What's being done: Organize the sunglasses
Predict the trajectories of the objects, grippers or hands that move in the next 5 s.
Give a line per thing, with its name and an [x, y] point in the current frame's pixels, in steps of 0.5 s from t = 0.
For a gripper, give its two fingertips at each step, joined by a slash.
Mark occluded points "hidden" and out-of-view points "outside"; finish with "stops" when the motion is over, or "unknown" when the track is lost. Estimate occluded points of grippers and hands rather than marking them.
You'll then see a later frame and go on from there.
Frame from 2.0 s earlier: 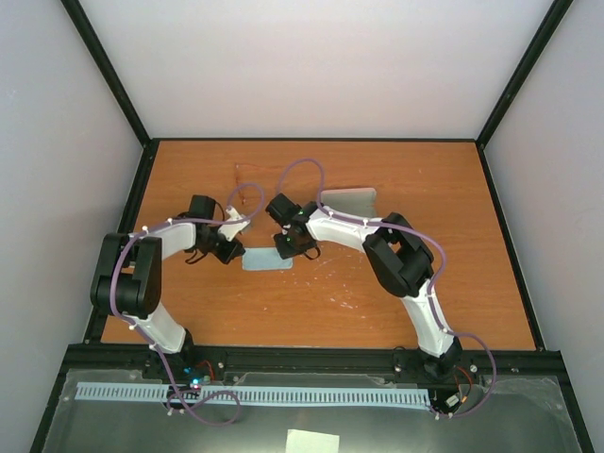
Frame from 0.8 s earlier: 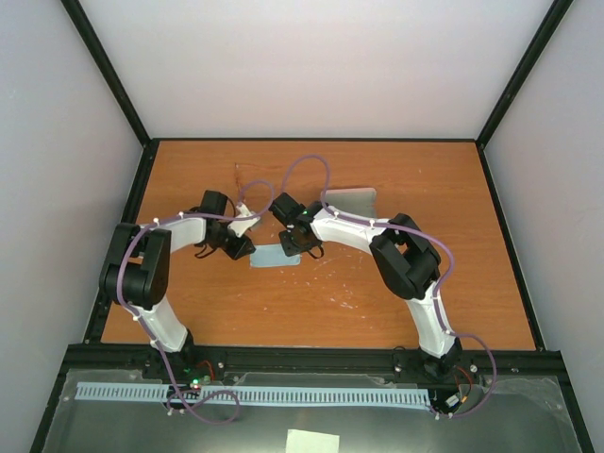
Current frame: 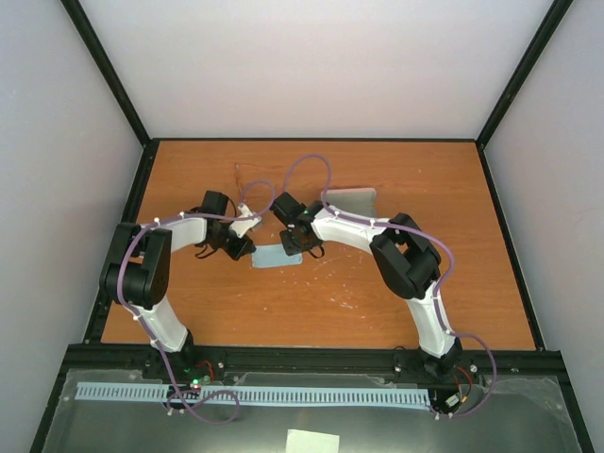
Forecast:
light blue cleaning cloth: [277, 256] [289, 244] [307, 235] [328, 228] [343, 227] [350, 222] stops
robot's left gripper: [254, 249]/[254, 249] [266, 241]/[266, 241] [286, 229]/[286, 229] [307, 220]/[307, 220] [325, 218]/[325, 218] [329, 214]/[329, 214] [330, 215]/[330, 215] [328, 213]/[328, 213] [327, 212]/[327, 212] [329, 213]/[331, 216] [331, 216]/[333, 219]
robot's right gripper: [298, 245]/[298, 245] [306, 232]/[306, 232] [327, 227]/[327, 227] [346, 221]/[347, 221] [362, 220]/[363, 220] [372, 215]/[372, 215] [371, 214]/[371, 214] [371, 209]/[371, 209] stops

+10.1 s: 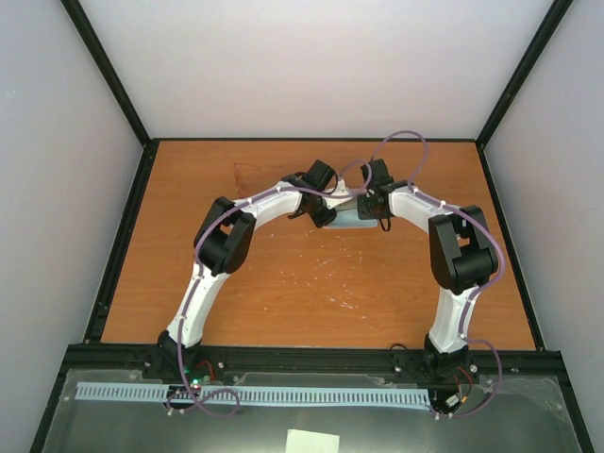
robot's left gripper: [329, 216]/[332, 221] [331, 220]/[331, 220] [327, 212]/[327, 212] [325, 209]/[327, 212] [329, 189]/[336, 197] [288, 190]/[290, 191] [276, 192]/[278, 193] [273, 198]/[276, 199] [228, 150]/[238, 156] [215, 172]/[226, 179] [208, 177]/[220, 185]
robot's right gripper: [371, 210]/[371, 210] [372, 211]/[373, 211] [372, 209]/[372, 209] [366, 208]/[373, 207] [369, 197]/[385, 197] [371, 209]/[371, 209] [364, 212]/[364, 212] [358, 216]/[359, 216] [340, 159]/[351, 160] [276, 178]/[292, 176] [279, 183]/[284, 183]

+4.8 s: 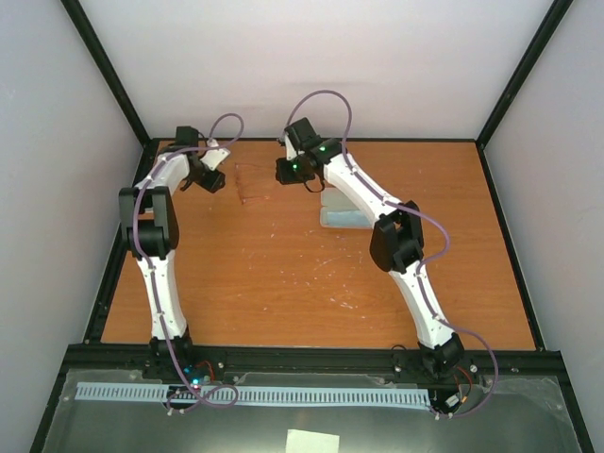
translucent pink sunglasses: [247, 183] [247, 183] [247, 183] [254, 183] [261, 184] [267, 185] [267, 185] [267, 185] [264, 188] [265, 200] [274, 235]
robot's left gripper: [211, 178]/[222, 186] [208, 161]/[220, 168] [220, 159]/[231, 165] [231, 173]/[240, 179] [249, 196]/[257, 202] [234, 196]/[243, 200] [206, 187]/[218, 192] stops
robot's right gripper: [277, 178]/[283, 178] [285, 196]/[289, 196] [287, 192]/[291, 192] [287, 193]/[294, 192] [274, 194]/[287, 193] [261, 199]/[276, 198] [257, 197]/[273, 196] [255, 203]/[270, 201] [256, 204]/[260, 203] [260, 214]/[261, 214] [278, 253]/[278, 252]

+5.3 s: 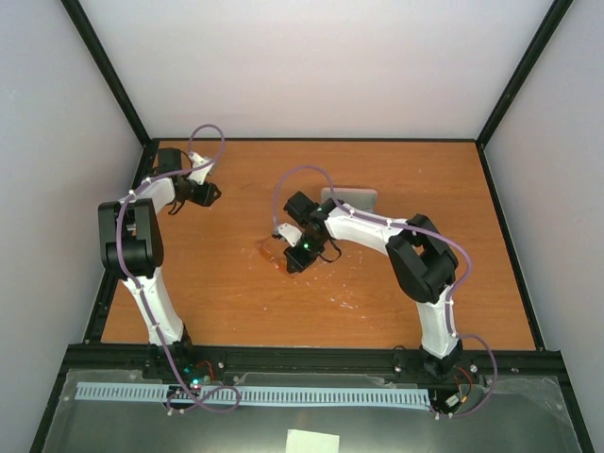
translucent pink sunglasses: [279, 254] [311, 263] [312, 264] [312, 264] [304, 257] [291, 234] [282, 203] [280, 194] [287, 170] [302, 152] [317, 137]
robot's left gripper: [207, 190]/[219, 194] [209, 193]/[220, 198] [208, 191]/[219, 195] [208, 193]/[220, 198] [209, 193]/[220, 197] [230, 177]/[240, 182] [253, 136]/[260, 142] [282, 151]/[286, 157] [281, 162]/[285, 169] [274, 166]/[279, 169] [299, 200]/[300, 201]
robot's right gripper: [290, 271]/[290, 271] [306, 282]/[315, 275] [289, 261]/[299, 253] [298, 270]/[307, 263] [295, 268]/[297, 267] [265, 232]/[267, 231] [269, 205]/[270, 205] [268, 195]/[269, 195] [276, 171]/[276, 171] [290, 155]/[291, 156] [308, 134]/[308, 135]

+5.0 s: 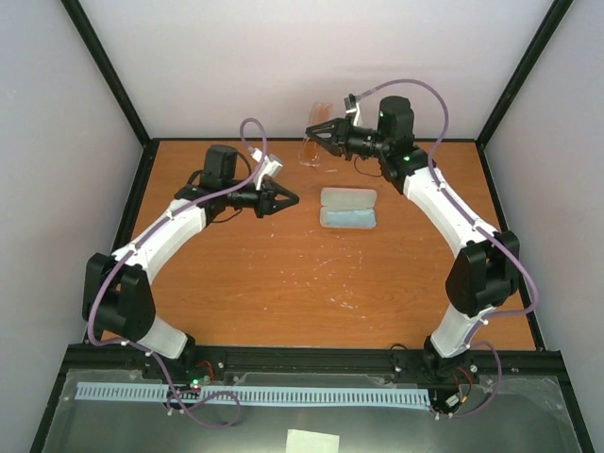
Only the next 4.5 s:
translucent pink sunglasses: [317, 136] [321, 157] [324, 155] [322, 167] [320, 177] [337, 193] [375, 232] [403, 268] [400, 273] [397, 273]
robot's left gripper: [298, 199]/[298, 201] [310, 196]/[311, 198] [315, 194]/[316, 197] [321, 170]/[322, 174] [319, 168]/[321, 172] [316, 166]/[318, 172] [266, 156]/[270, 160] [264, 165]/[268, 169] stops
robot's right gripper: [308, 132]/[309, 133] [312, 150]/[312, 152] [318, 143]/[318, 145] [313, 160]/[313, 162] [312, 176]/[312, 178] [315, 185]/[316, 186] [368, 233]/[371, 233] [401, 271]/[404, 271] [392, 277]/[402, 275] [380, 254]/[397, 253]

